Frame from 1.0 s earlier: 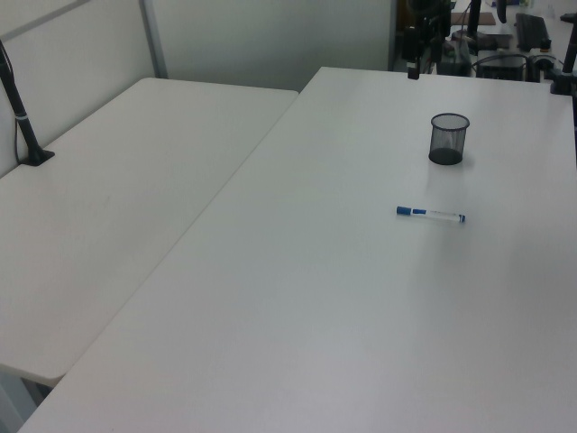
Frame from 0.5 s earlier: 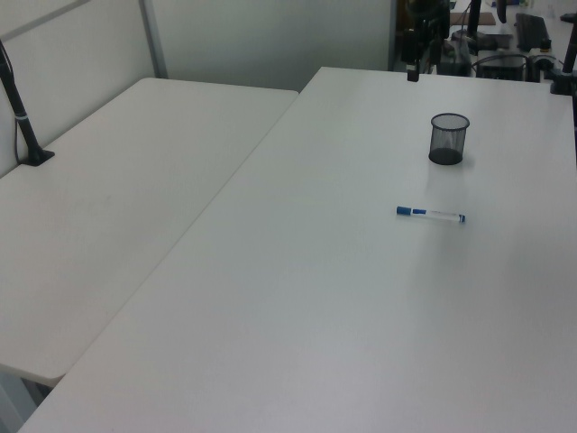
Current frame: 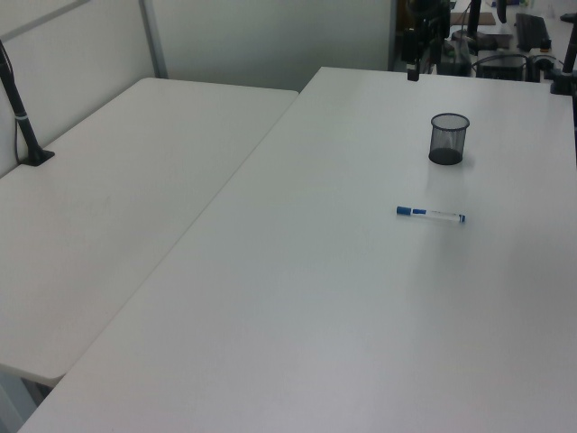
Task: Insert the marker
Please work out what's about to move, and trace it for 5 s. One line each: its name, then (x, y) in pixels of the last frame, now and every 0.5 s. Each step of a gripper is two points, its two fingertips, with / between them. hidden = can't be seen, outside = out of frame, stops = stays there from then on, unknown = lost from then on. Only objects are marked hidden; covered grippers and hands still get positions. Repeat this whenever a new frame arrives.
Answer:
blue and white marker: (431, 215) (431, 215) (431, 215) (431, 215) (431, 215) (431, 215) (431, 215) (431, 214) (430, 212) (426, 186) (426, 121)
gripper: (434, 65)/(414, 80) (433, 64)/(414, 80) (436, 65)/(419, 82) (442, 70)/(427, 87) (442, 96)/(429, 114) (437, 147)/(429, 168) (428, 185)/(422, 206) (422, 208)/(419, 219) (419, 212)/(417, 217) (408, 190)/(405, 195) (413, 113)/(409, 117)

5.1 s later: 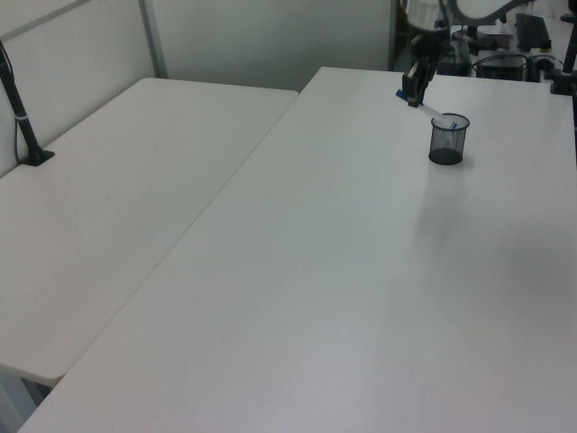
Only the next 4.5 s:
blue and white marker: (426, 109) (425, 98) (432, 97) (438, 107) (443, 112) (448, 119) (450, 131) stops
gripper: (416, 104)/(412, 108) (417, 90)/(412, 93) (426, 87)/(421, 90) (430, 101)/(425, 104) (437, 101)/(432, 104) (442, 108)/(436, 111) (449, 99)/(428, 109) (438, 79)/(414, 92) (434, 74)/(412, 91) (435, 67)/(419, 84)

